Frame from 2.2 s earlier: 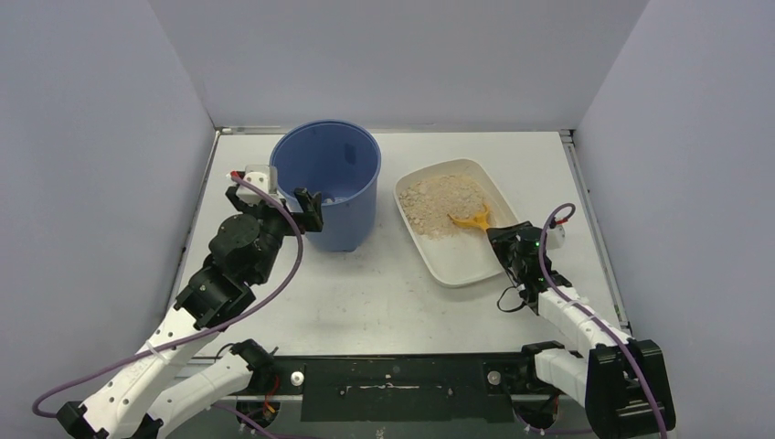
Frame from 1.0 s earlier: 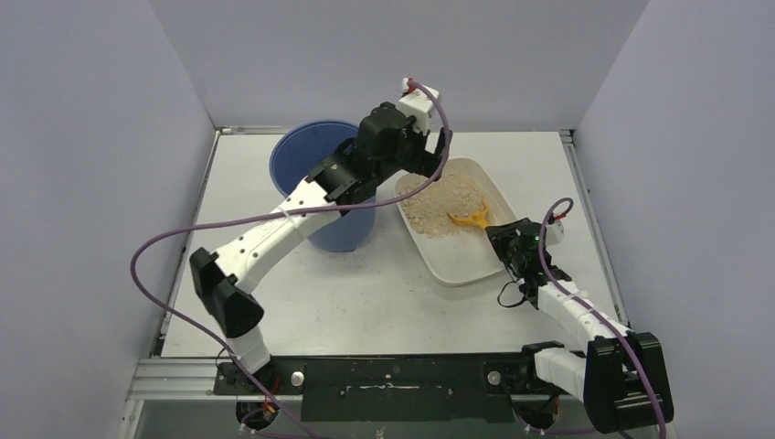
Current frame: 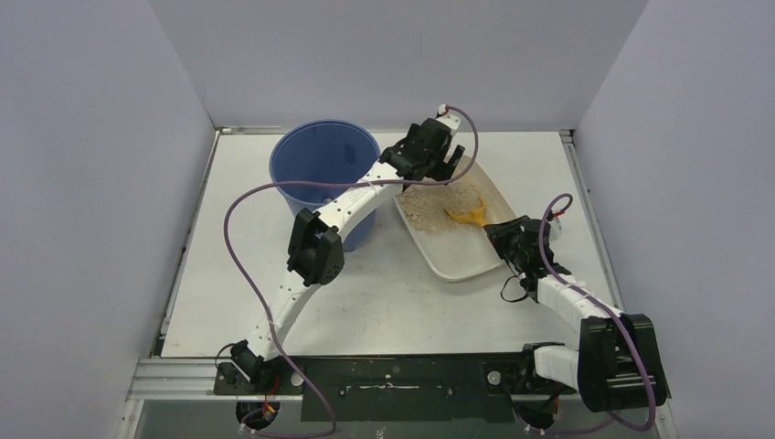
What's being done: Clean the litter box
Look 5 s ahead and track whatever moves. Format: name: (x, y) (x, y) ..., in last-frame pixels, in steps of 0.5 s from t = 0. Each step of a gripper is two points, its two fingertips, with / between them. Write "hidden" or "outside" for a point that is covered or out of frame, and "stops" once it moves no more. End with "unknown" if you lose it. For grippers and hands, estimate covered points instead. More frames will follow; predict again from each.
blue bucket: (326, 183) (325, 183) (326, 183) (329, 181) (329, 181) (320, 178) (311, 175) stops
white litter tray: (457, 218) (455, 217) (455, 217) (455, 217) (455, 217) (455, 215) (454, 215) (454, 215) (455, 215) (463, 217) (482, 225)
robot's left gripper: (415, 158)/(444, 173) (408, 155)/(435, 168) (412, 156)/(438, 171) (439, 159)/(466, 177) (435, 156)/(464, 168) (425, 148)/(453, 156) (405, 145)/(433, 154) (408, 157)/(431, 167) (407, 166)/(416, 171) (411, 174)/(416, 177) (416, 204)/(419, 206)
robot's right gripper: (486, 229)/(489, 235) (485, 229)/(488, 235) (483, 229)/(487, 235) (483, 229)/(486, 234) (482, 229)/(485, 235) (481, 229)/(484, 235) (480, 229)/(483, 234) (480, 229)/(483, 234) (480, 229)/(483, 234) (483, 231)/(486, 236) (484, 248)/(488, 253)

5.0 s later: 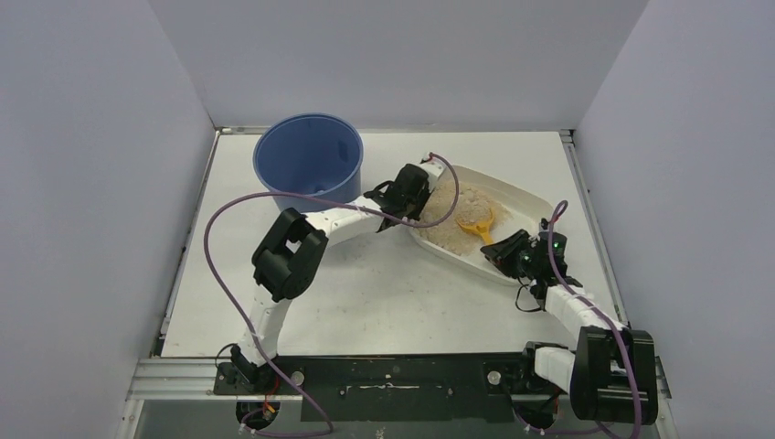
white litter tray: (482, 226) (472, 248) (458, 257) (451, 259) stops
yellow slotted scoop: (478, 226) (470, 241) (457, 249) (449, 250) (448, 248) (446, 243) (444, 238) (442, 232) (439, 226) (436, 228) (431, 234)
robot's left gripper: (415, 206)/(419, 208) (403, 232)/(407, 235) (387, 250)/(391, 253) (377, 256)/(382, 258) (373, 255)/(389, 262) (368, 243)/(392, 252) (369, 235)/(396, 244) (375, 207)/(412, 220) (378, 193)/(416, 211) (369, 193)/(407, 212) (351, 193)/(391, 212)
robot's right gripper: (483, 251)/(487, 255) (478, 268)/(482, 272) (470, 278)/(474, 282) (460, 280)/(463, 283) (461, 272)/(463, 274) (462, 271)/(463, 273) (461, 268)/(462, 270) (461, 264)/(461, 265) (456, 265)/(455, 265) (454, 267)/(454, 269) (452, 270)/(451, 272)

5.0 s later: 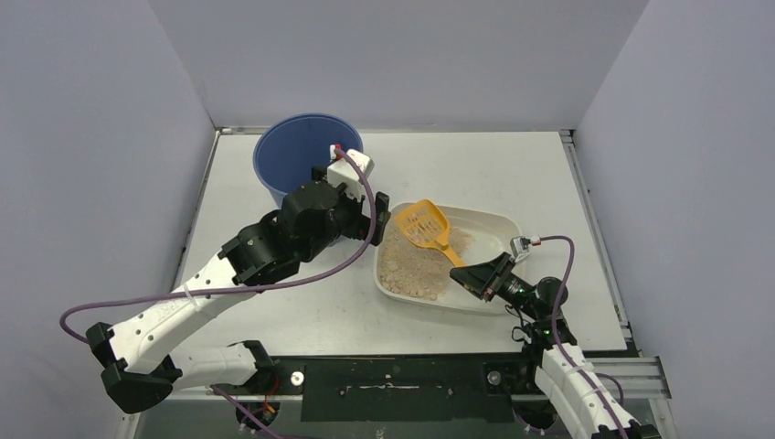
yellow slotted scoop: (431, 234) (431, 234) (431, 232) (428, 197) (383, 159) (337, 135) (325, 147) (324, 154) (329, 151) (356, 188) (374, 250)
robot's left gripper: (349, 193)/(389, 213) (321, 195)/(363, 213) (300, 202)/(344, 217) (290, 204)/(335, 215) (254, 202)/(300, 202) (243, 204)/(289, 201) (234, 205)/(281, 200) (234, 206)/(280, 201) (239, 204)/(285, 200) (275, 204)/(318, 210) (297, 223)/(332, 243)
robot's right gripper: (452, 270)/(451, 272) (451, 269)/(451, 271) (451, 266)/(451, 268) (451, 241)/(451, 243) (414, 190)/(415, 191) (365, 170)/(369, 169) (356, 188)/(360, 180) (366, 175)/(369, 168) (375, 182)/(379, 174) (403, 220)/(407, 211) (417, 277)/(420, 268)

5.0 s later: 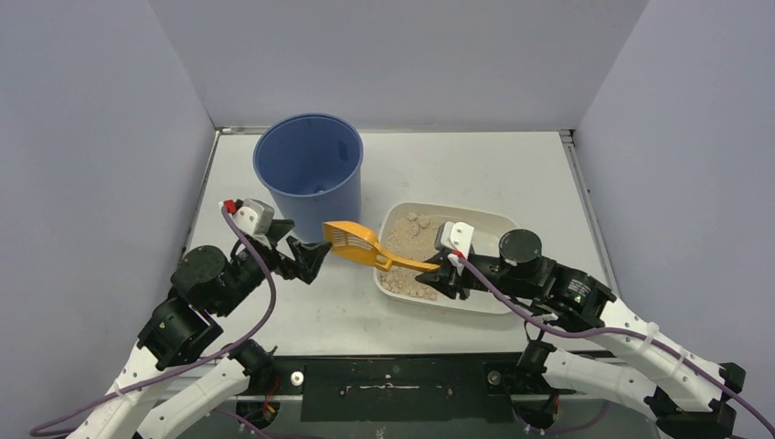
yellow slotted scoop: (374, 249) (377, 285) (378, 293) (380, 295) (381, 293) (381, 289) (380, 286) (379, 281) (387, 264) (408, 239) (449, 225)
robot's left gripper: (295, 221)/(331, 241) (326, 257)/(345, 287) (342, 277)/(347, 290) (345, 283)/(346, 285) (348, 283)/(348, 284) (348, 279)/(348, 281) (347, 276)/(348, 278) (347, 274)/(348, 275) (338, 251)/(355, 276) (344, 242)/(370, 258) (355, 241)/(385, 251)
robot's right gripper: (417, 275)/(419, 266) (425, 306)/(425, 297) (425, 315)/(425, 306) (425, 316)/(425, 306) (428, 322)/(430, 282) (422, 309)/(425, 273) (422, 302)/(424, 277) (424, 292)/(424, 285) (426, 285)/(428, 278) (433, 250)/(439, 245) (469, 223)/(476, 222)

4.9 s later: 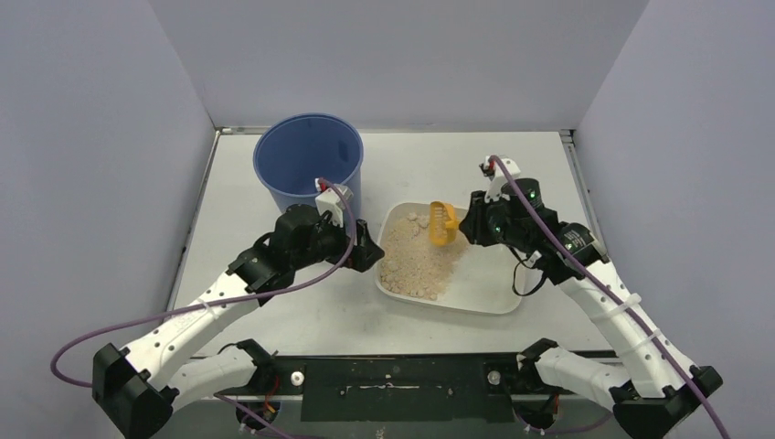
yellow slotted scoop: (448, 223) (460, 235) (458, 235) (455, 235) (451, 238) (441, 233) (437, 234) (436, 233) (436, 237) (437, 241) (437, 244)
robot's left gripper: (353, 241)/(383, 252) (364, 242)/(394, 250) (374, 244)/(398, 250) (385, 246)/(387, 247) (385, 246)/(388, 247) (375, 228)/(379, 229) (370, 225)/(374, 227) (371, 223)/(374, 225) (371, 225)/(374, 227) (372, 229)/(375, 231) (376, 238)/(380, 239)
robot's right gripper: (462, 226)/(469, 224) (482, 232)/(487, 233) (483, 232)/(487, 235) (480, 233)/(483, 237) (476, 240)/(479, 244) (471, 244)/(473, 247) (467, 247)/(469, 250) (467, 248)/(468, 250) (466, 252)/(467, 254) stops

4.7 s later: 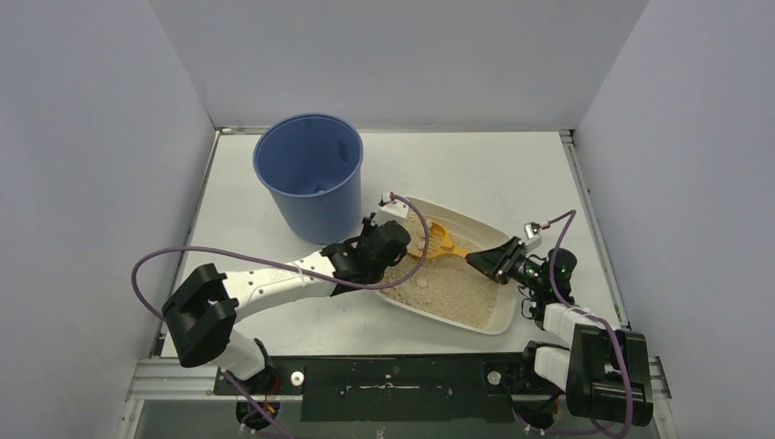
yellow slotted scoop: (437, 243) (438, 245) (441, 245) (441, 239) (440, 228) (439, 222) (434, 222) (427, 207) (395, 159) (363, 134) (345, 138)
robot's left gripper: (375, 234)/(378, 235) (377, 239)/(380, 240) (361, 244)/(373, 246) (374, 227)/(398, 232) (383, 210)/(413, 219) (368, 205)/(404, 217) (346, 198)/(385, 214) (305, 204)/(348, 217) (271, 208)/(316, 214) (249, 207)/(294, 206) (237, 206)/(281, 200)
robot's right gripper: (467, 256)/(468, 258) (466, 258)/(467, 261) (469, 258)/(470, 261) (471, 256)/(471, 258) (470, 249)/(469, 250) (474, 249)/(473, 249) (470, 252)/(468, 253) (466, 233)/(465, 234) (438, 181)/(438, 182) (395, 143)/(397, 144) (373, 142)/(378, 139)

